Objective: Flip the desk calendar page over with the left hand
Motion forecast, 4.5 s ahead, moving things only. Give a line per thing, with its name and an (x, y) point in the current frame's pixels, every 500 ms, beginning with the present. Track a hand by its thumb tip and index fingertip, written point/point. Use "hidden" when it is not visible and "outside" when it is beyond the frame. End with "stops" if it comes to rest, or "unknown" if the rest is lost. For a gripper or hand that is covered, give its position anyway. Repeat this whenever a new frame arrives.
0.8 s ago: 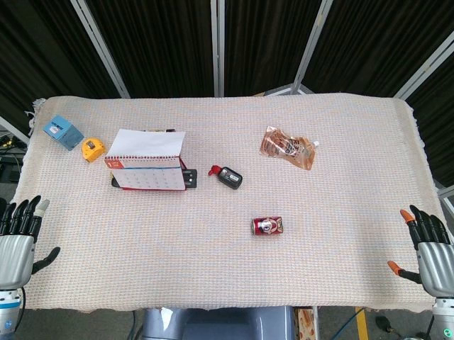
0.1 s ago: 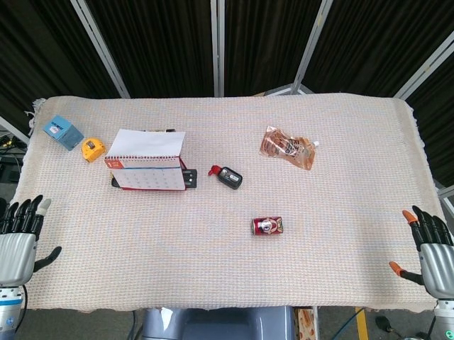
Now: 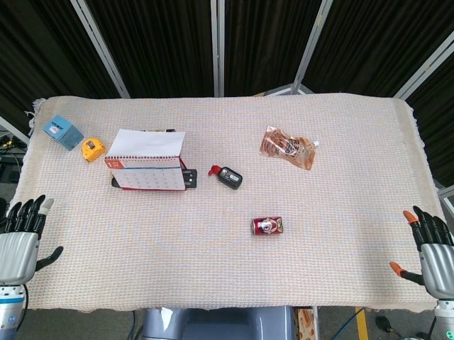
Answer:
spiral-bound desk calendar: (147, 160) (147, 160) (147, 160) (147, 160) (147, 160) (150, 160) (150, 159) (148, 153) (149, 151) (151, 156)
left robot hand: (62, 248)/(52, 200) (79, 233)/(75, 195) (99, 219)/(100, 191) (115, 212)/(115, 187) (121, 209)/(121, 186) (134, 203)/(132, 180) (147, 197)/(143, 174) (140, 194)/(139, 151) (131, 192)/(134, 142) (126, 193)/(131, 145)

